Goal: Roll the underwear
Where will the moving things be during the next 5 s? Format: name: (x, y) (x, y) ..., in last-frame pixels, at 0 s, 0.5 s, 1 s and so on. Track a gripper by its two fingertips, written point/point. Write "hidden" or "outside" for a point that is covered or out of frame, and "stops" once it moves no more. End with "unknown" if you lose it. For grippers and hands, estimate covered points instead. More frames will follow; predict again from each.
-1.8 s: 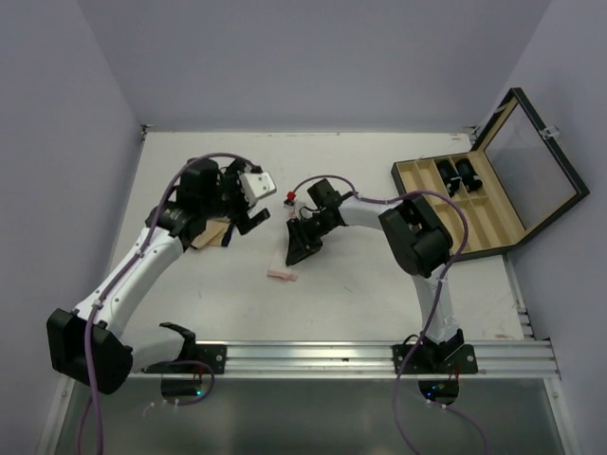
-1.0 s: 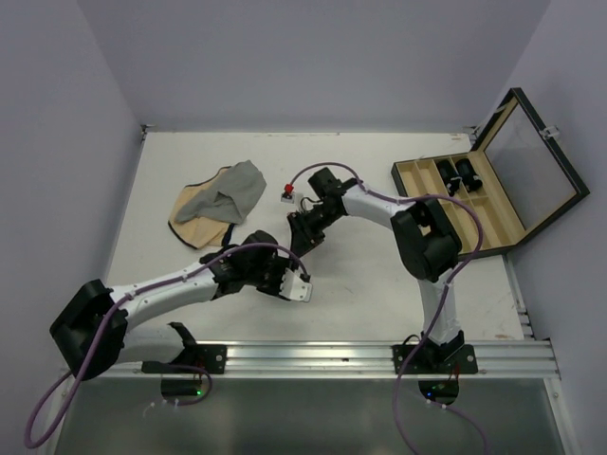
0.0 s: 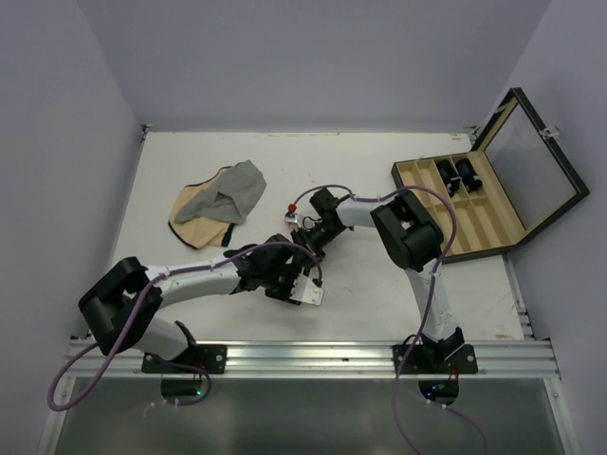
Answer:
white underwear with pink trim: (298, 250) (299, 252) (300, 253) (301, 254) (300, 254) (299, 254) (295, 254) (285, 255) (280, 255) stops
robot's left gripper: (295, 279)/(291, 293) (295, 287)/(295, 289) (298, 287)/(298, 287) (300, 283)/(300, 283) (300, 286)/(300, 286) (299, 289)/(299, 289) (291, 289)/(291, 289) (279, 251)/(280, 259) (254, 261)/(254, 277) (272, 273)/(268, 285) (276, 280)/(276, 280)
robot's right gripper: (292, 276)/(294, 276) (292, 276)/(295, 277) (329, 202)/(336, 199) (354, 216)/(367, 187) (331, 301)/(331, 280) (303, 298)/(302, 276) (293, 289)/(293, 285) (281, 286)/(281, 286) (279, 282)/(279, 282) (279, 281)/(279, 281) (282, 279)/(283, 278)

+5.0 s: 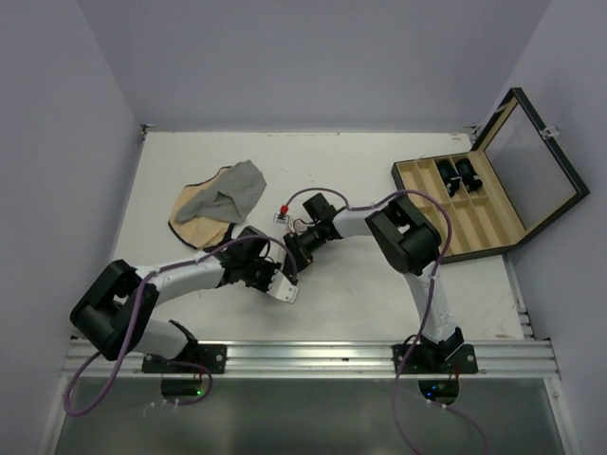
white underwear with pink trim: (280, 255) (284, 256) (285, 258) (283, 260) (281, 260) (279, 260) (276, 260) (266, 258) stops
robot's left gripper: (276, 280)/(276, 280) (282, 285)/(282, 285) (287, 287)/(287, 287) (285, 288)/(285, 288) (279, 288)/(279, 288) (278, 288)/(278, 289) (276, 289)/(276, 289) (244, 217)/(247, 229) (258, 270)/(256, 288) (264, 271)/(262, 282) (268, 276)/(268, 276)
robot's right gripper: (282, 279)/(283, 278) (307, 234)/(315, 225) (335, 245)/(337, 235) (299, 295)/(297, 282) (285, 298)/(283, 287) (284, 288)/(281, 276) (282, 286)/(281, 285) (275, 282)/(275, 281) (272, 278)/(272, 278) (272, 278)/(272, 278) (274, 271)/(280, 268)

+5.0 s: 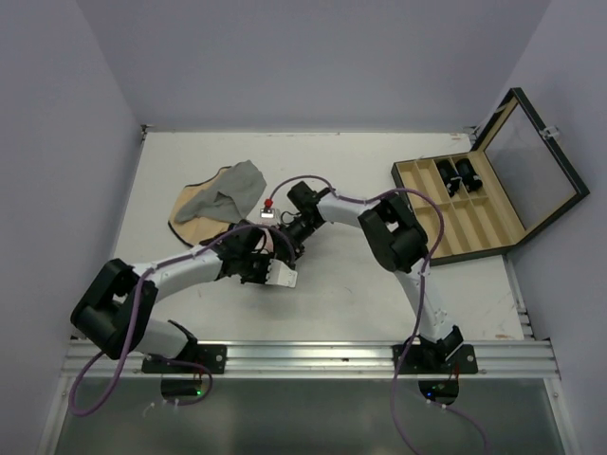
white underwear with pink trim: (267, 256) (271, 257) (275, 259) (272, 261) (269, 264) (265, 267) (266, 266) (268, 264) (271, 260) (276, 262) (274, 266)
robot's left gripper: (268, 276)/(268, 276) (275, 273)/(275, 273) (274, 277)/(274, 277) (273, 279)/(273, 279) (272, 275)/(271, 277) (217, 211)/(222, 221) (255, 271)/(254, 288) (263, 280)/(262, 285) (269, 279)/(269, 282) (271, 274)/(271, 275) (269, 281)/(269, 282)
robot's right gripper: (273, 272)/(278, 270) (306, 232)/(315, 219) (293, 265)/(293, 249) (280, 287)/(276, 272) (275, 280)/(275, 280) (273, 284)/(273, 284) (273, 282)/(273, 282) (273, 282)/(273, 282) (282, 256)/(291, 254) (306, 249)/(311, 236) (282, 283)/(281, 264)

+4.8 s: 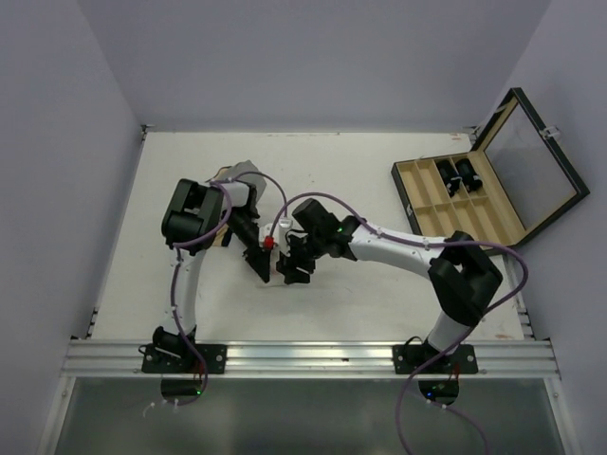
white underwear with pink trim: (276, 264) (271, 270) stops
robot's left gripper: (269, 281)/(269, 281) (268, 282)/(268, 282) (255, 237)/(255, 245) (246, 265)/(247, 282) (268, 276)/(265, 296) (266, 289)/(265, 290) (272, 286)/(272, 287) (272, 280)/(272, 280) stops
robot's right gripper: (286, 281)/(286, 262) (277, 285)/(276, 282) (276, 293)/(276, 291) (273, 290)/(274, 289) (273, 291)/(274, 290) (274, 291)/(275, 290) (302, 238)/(309, 232) (303, 251)/(305, 239) (284, 293)/(281, 276) (279, 285)/(277, 271) (275, 282)/(272, 267)

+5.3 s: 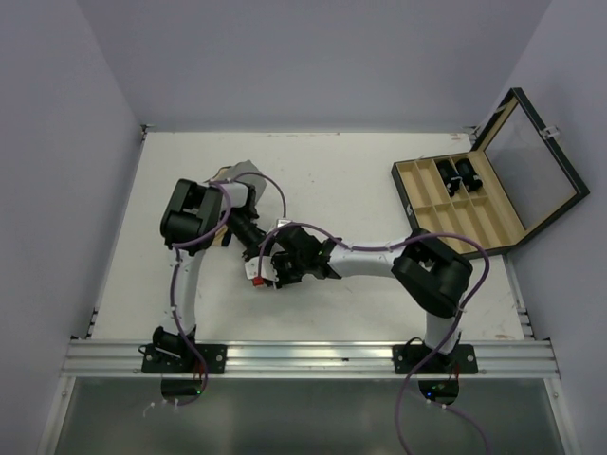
white underwear with pink trim: (270, 273) (267, 275) (267, 274) hidden hidden hidden hidden hidden (282, 284) stops
robot's left gripper: (269, 281)/(269, 281) (246, 219)/(248, 230) (217, 206)/(231, 237) (248, 266)/(249, 282) (269, 277)/(268, 293) (269, 285)/(268, 290) (274, 285)/(273, 290) (278, 287)/(277, 292) (279, 281)/(278, 284) (277, 276)/(277, 277) (277, 276)/(277, 277)
robot's right gripper: (273, 280)/(273, 277) (273, 285)/(272, 283) (270, 281)/(270, 280) (271, 288)/(272, 287) (273, 288)/(273, 288) (273, 287)/(274, 287) (278, 283)/(281, 283) (301, 239)/(307, 237) (333, 226)/(339, 216) (301, 271)/(301, 253) (288, 291)/(284, 276)

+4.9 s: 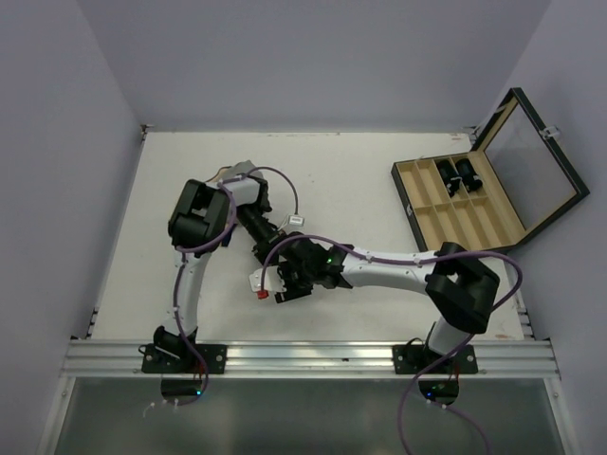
white underwear with pink trim: (281, 284) hidden hidden hidden (272, 284) (268, 281) (268, 281) (270, 280) (277, 279) (345, 223) (434, 188)
robot's left gripper: (277, 276)/(277, 277) (277, 277)/(277, 278) (274, 278)/(274, 279) (272, 280)/(272, 280) (266, 259)/(266, 263) (249, 225)/(251, 237) (224, 189)/(233, 212) (221, 196)/(232, 220) (218, 195)/(232, 222) (218, 193)/(235, 219) (220, 190)/(238, 214)
robot's right gripper: (289, 290)/(284, 276) (284, 292)/(279, 274) (281, 287)/(276, 275) (278, 286)/(275, 277) (274, 286)/(271, 278) (269, 286)/(267, 277) (269, 286)/(267, 277) (269, 287)/(266, 276) (273, 285)/(272, 276) (344, 228)/(348, 223) (440, 190)/(447, 186)

